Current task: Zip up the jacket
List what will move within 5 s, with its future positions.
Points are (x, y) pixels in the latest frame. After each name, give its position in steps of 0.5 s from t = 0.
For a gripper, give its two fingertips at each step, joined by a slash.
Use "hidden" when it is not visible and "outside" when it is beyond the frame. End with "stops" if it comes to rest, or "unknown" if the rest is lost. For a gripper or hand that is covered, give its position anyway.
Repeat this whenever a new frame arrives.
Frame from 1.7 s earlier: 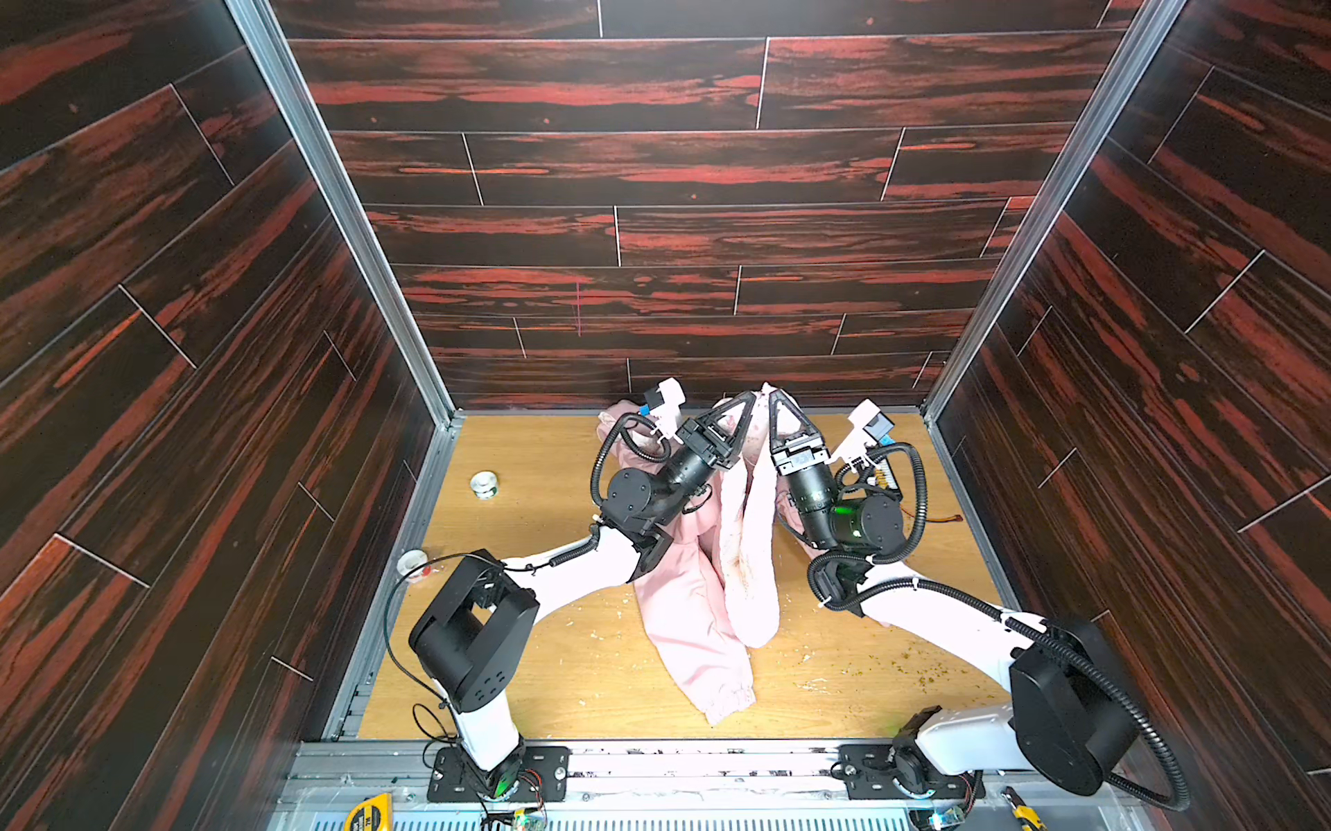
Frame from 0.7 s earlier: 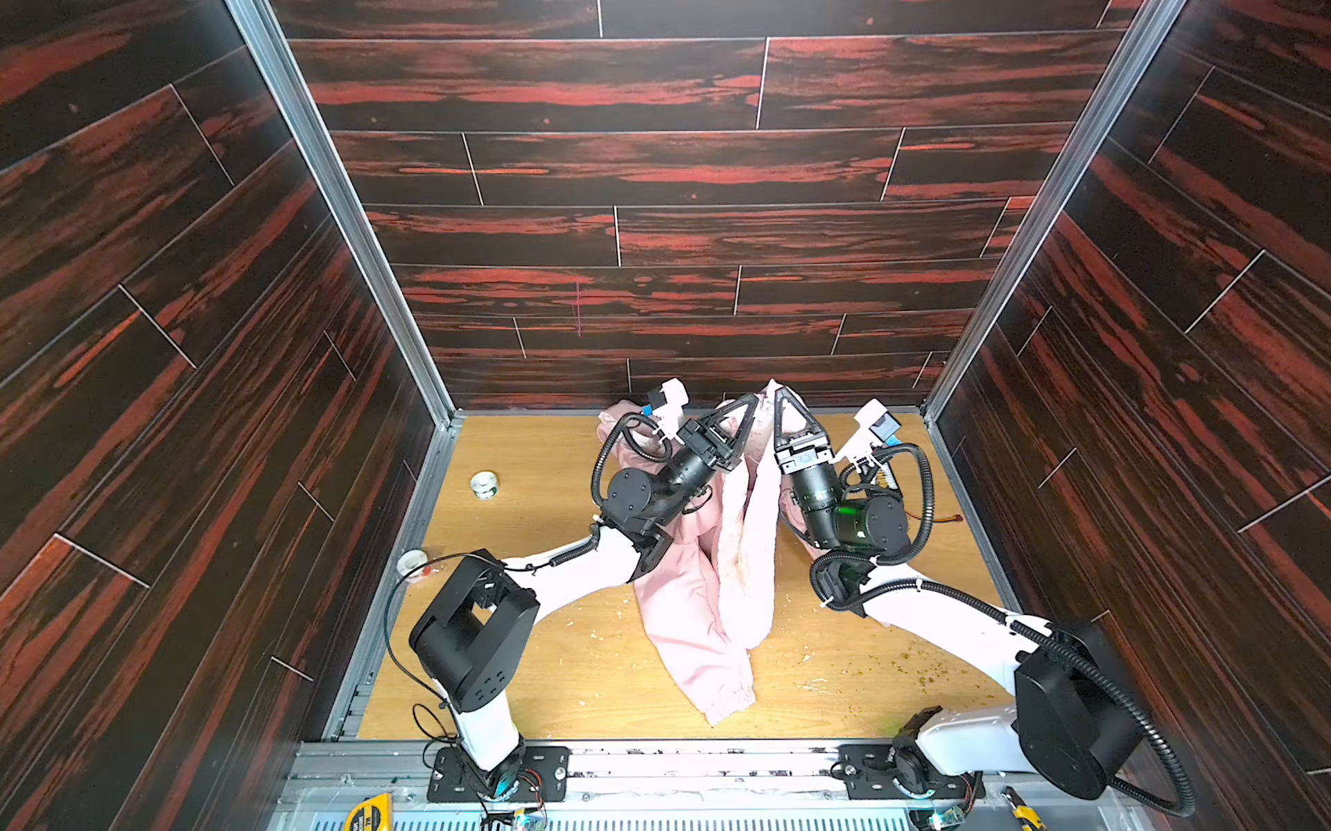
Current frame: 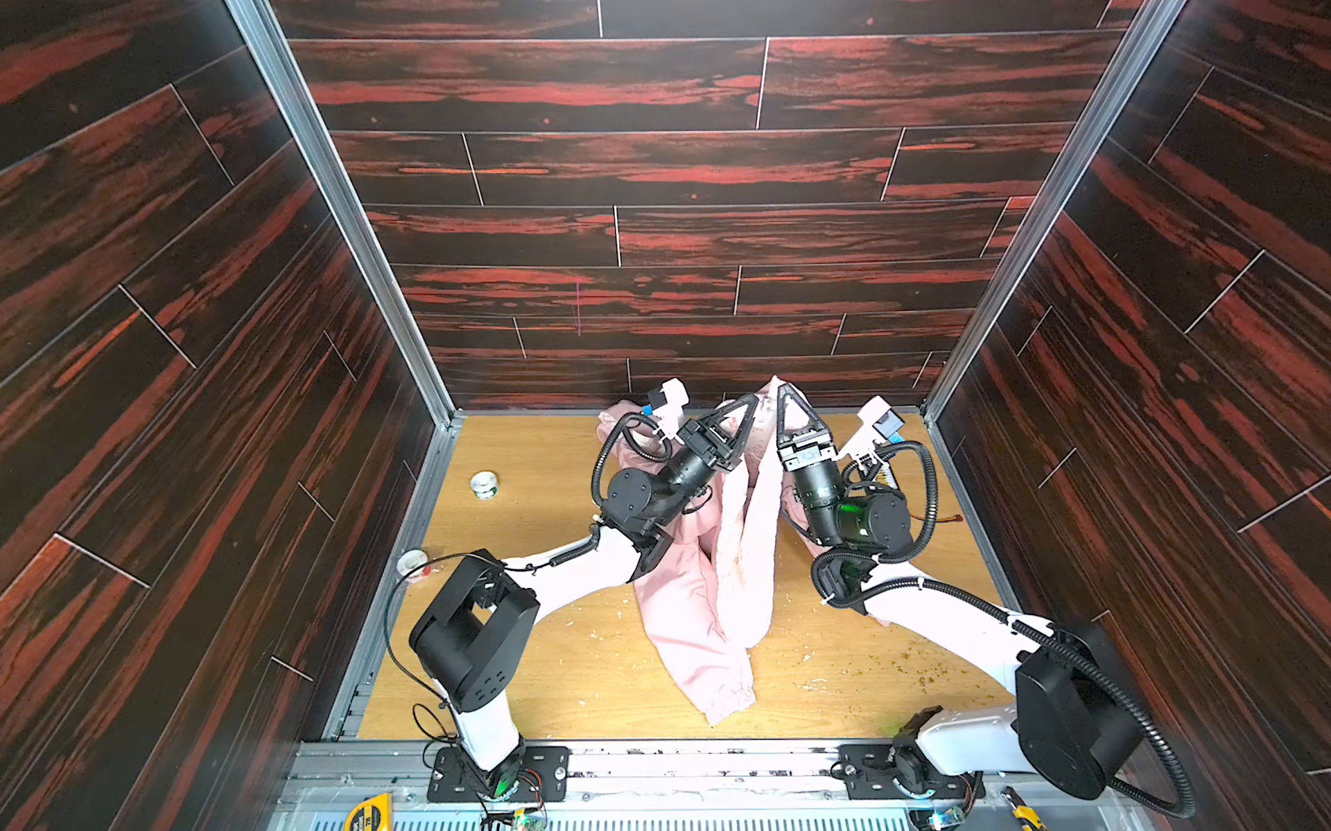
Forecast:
robot's right gripper: (783, 386)/(783, 386) (783, 388)/(783, 388) (785, 387)/(785, 387) (788, 387)/(788, 387) (789, 389)/(789, 389) (788, 391)/(788, 391) (789, 391)/(790, 391) (789, 392)/(789, 392) (788, 395)/(788, 395) (787, 403)/(787, 403) (785, 413)/(785, 413)

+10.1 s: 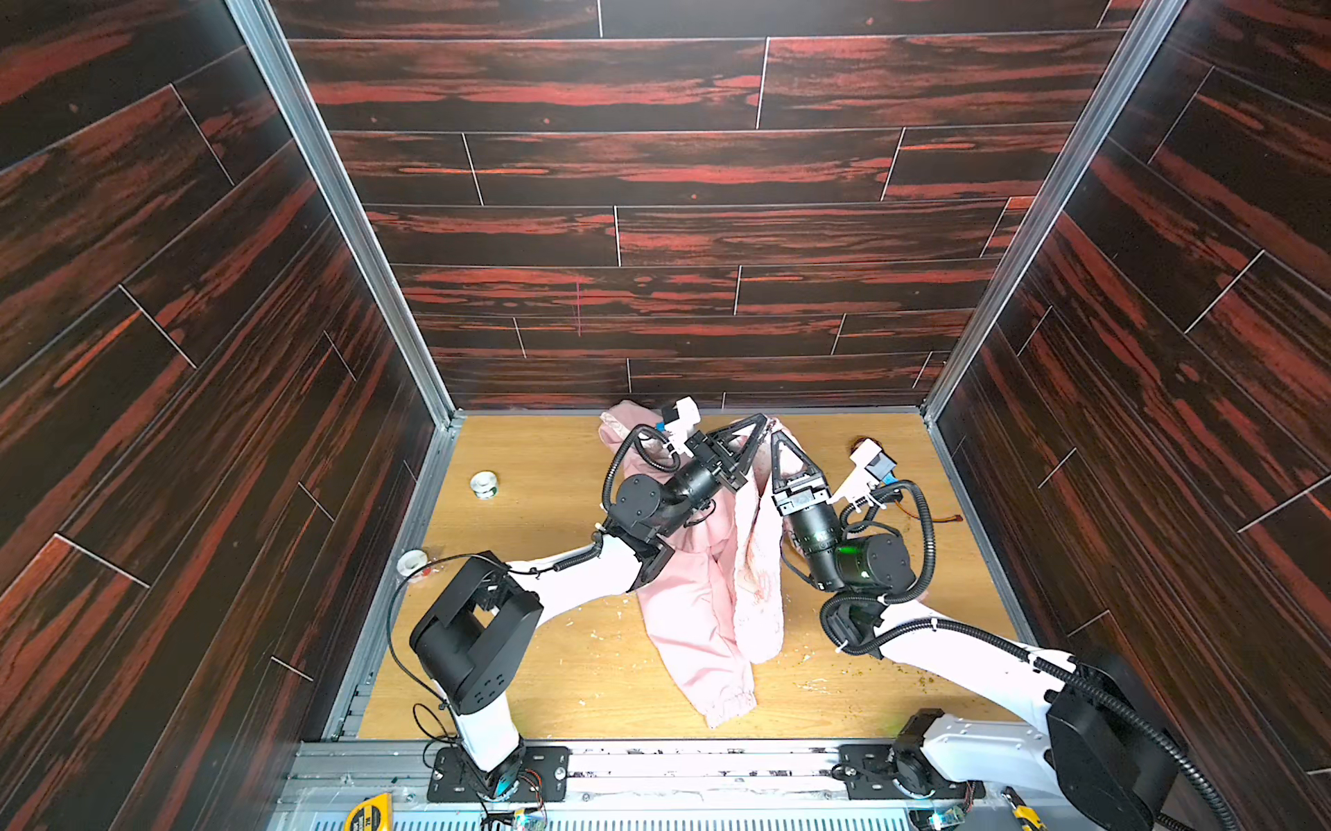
robot's left gripper: (762, 416)/(762, 415) (768, 414)/(768, 413) (767, 421)/(766, 420) (766, 421)/(766, 421) (765, 419)/(764, 419) (767, 421)/(766, 421) (766, 420)/(765, 420) (763, 419)/(763, 418) (750, 444)/(750, 444) (723, 447)/(723, 447) (698, 519)/(698, 518)
robot's right gripper: (771, 436)/(771, 436) (776, 437)/(776, 438) (777, 443)/(777, 443) (777, 444)/(777, 444) (776, 442)/(776, 442) (780, 443)/(780, 443) (778, 441)/(778, 441) (771, 443)/(772, 443) (760, 465)/(760, 465) (721, 545)/(732, 542) (779, 455)/(806, 456)

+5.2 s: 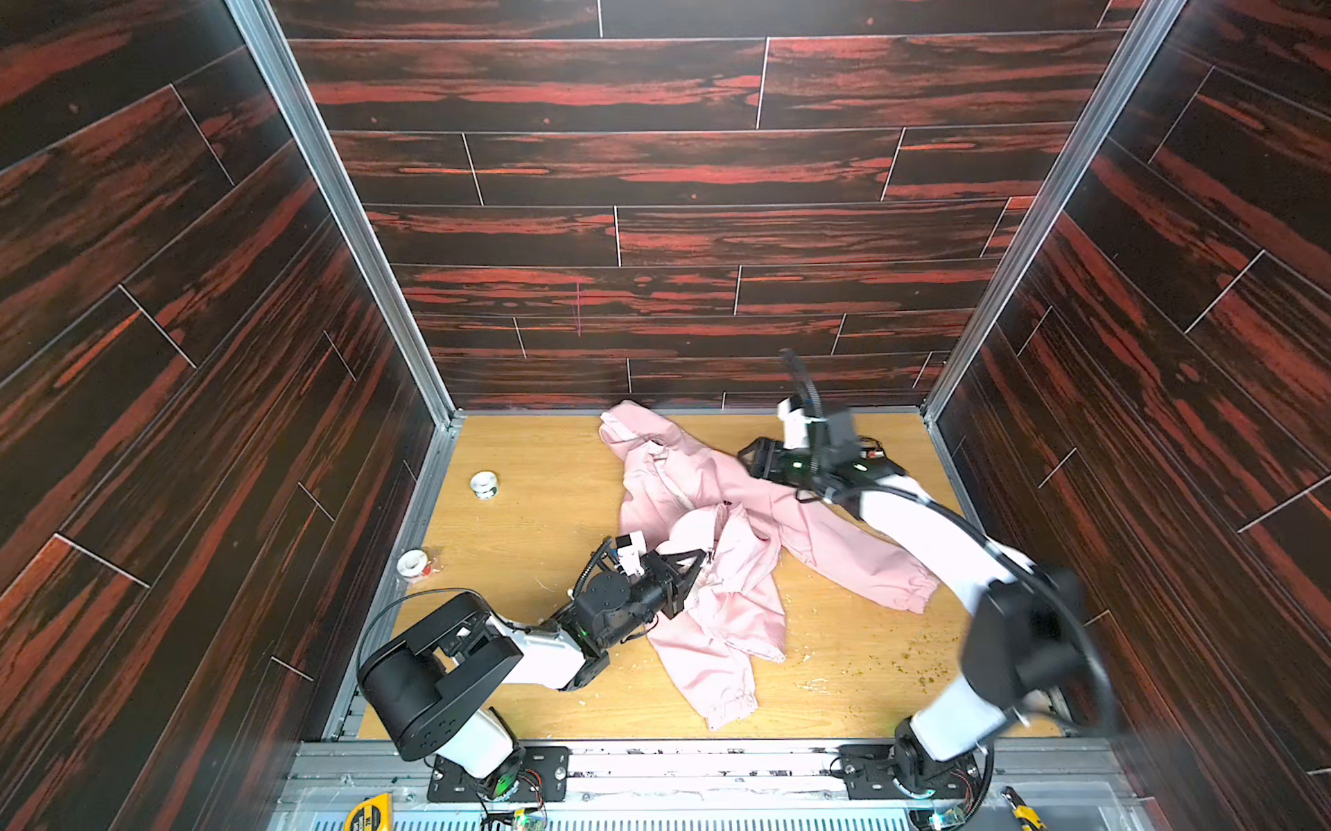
pink jacket: (738, 551) (737, 552) (736, 553) (740, 549) (757, 529) (721, 519) (685, 508) (690, 509) (701, 512) stops
robot's left gripper: (704, 554)/(704, 553) (695, 590)/(696, 589) (694, 598)/(694, 597) (694, 592)/(694, 591) (669, 543)/(669, 542) (631, 468)/(631, 467) (604, 423)/(604, 422) (630, 567)/(631, 566) (622, 592)/(622, 591) stops
robot's right gripper: (739, 455)/(767, 462) (675, 458)/(710, 458) (653, 478)/(690, 472) (683, 474)/(683, 474) (777, 410)/(777, 410) (802, 323)/(802, 324) (795, 452)/(795, 452) (793, 509)/(818, 526) (737, 406)/(762, 419) (708, 413)/(729, 425) (703, 433)/(711, 440)

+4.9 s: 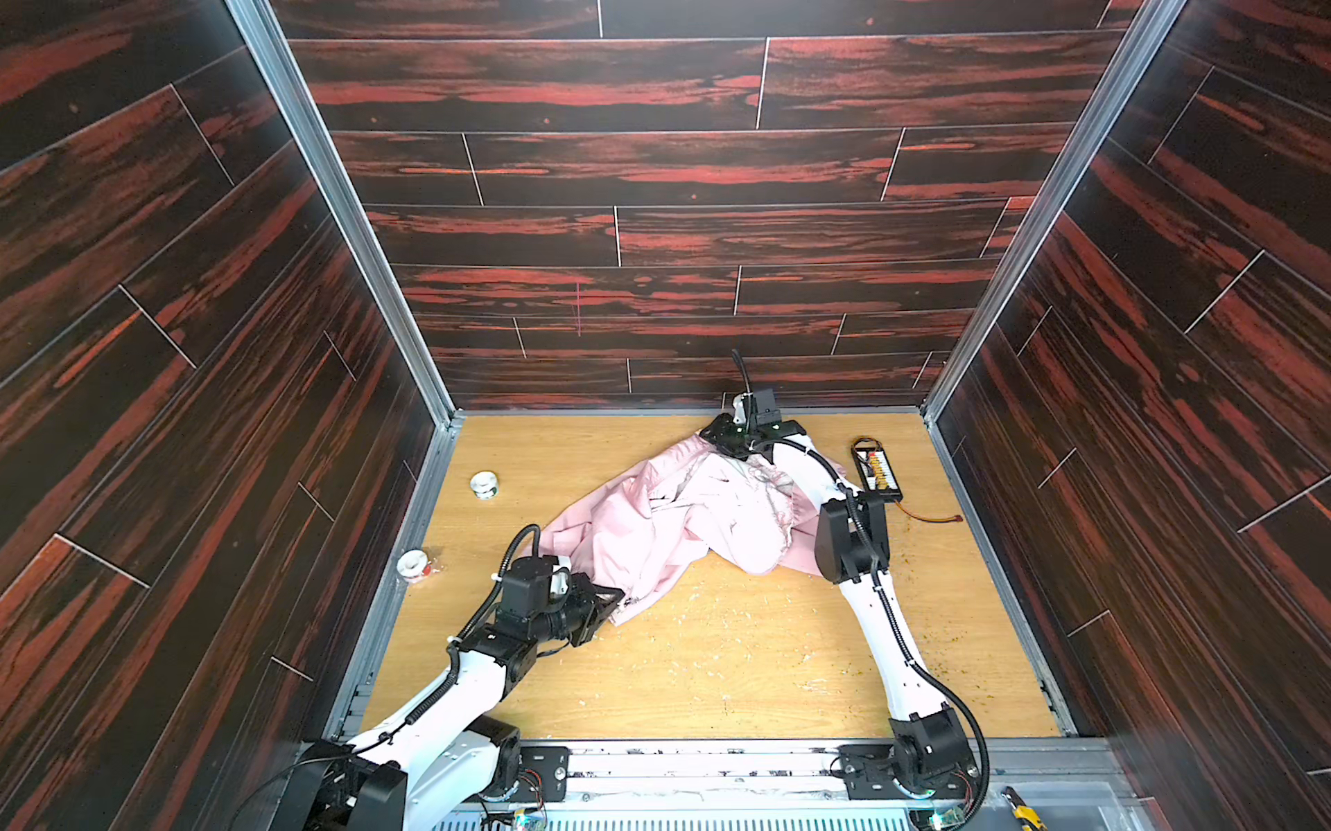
pink jacket: (705, 513) (705, 512) (723, 506) (740, 520) (746, 532) stops
robot's left gripper: (622, 595)/(623, 594) (619, 600)/(620, 599) (621, 587)/(622, 586) (637, 560)/(638, 559) (647, 564)/(647, 563) stops
robot's right gripper: (702, 432)/(715, 441) (698, 434)/(698, 434) (745, 382)/(745, 383) (822, 463)/(823, 463) (827, 516)/(838, 523) (829, 493)/(851, 504) (714, 523)/(727, 519) (661, 571)/(671, 564) (655, 581)/(664, 575) stops

